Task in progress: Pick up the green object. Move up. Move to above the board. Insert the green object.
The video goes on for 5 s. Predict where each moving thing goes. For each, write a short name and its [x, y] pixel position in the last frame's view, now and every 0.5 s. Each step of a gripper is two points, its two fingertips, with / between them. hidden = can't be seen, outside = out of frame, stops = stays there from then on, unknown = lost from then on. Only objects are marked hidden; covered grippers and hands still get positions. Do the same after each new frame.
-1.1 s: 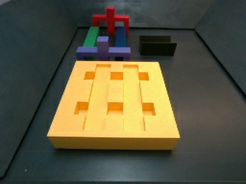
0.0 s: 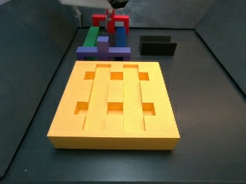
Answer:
green rectangular block: [91, 42] [91, 42] [91, 42] [90, 42] [90, 42] [90, 41] [91, 41] [88, 30] [79, 1] hidden hidden
white robot gripper: [81, 27]/[106, 29] [83, 36]/[107, 37] [76, 38]/[100, 39] [82, 40]/[97, 41] [85, 41]/[96, 42] [85, 40]/[96, 41] [86, 40]/[97, 41] [83, 28]/[96, 29] outside outside outside

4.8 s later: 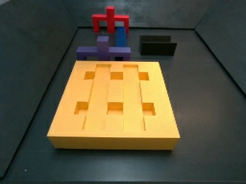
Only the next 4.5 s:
green rectangular block: hidden hidden hidden hidden [112, 8] [106, 31] [101, 55] [99, 73] [97, 90] [97, 92]
white robot gripper: outside outside outside outside outside outside [93, 50]/[116, 52] [91, 67]/[112, 69] [88, 84]/[109, 86] [89, 86]/[109, 87]

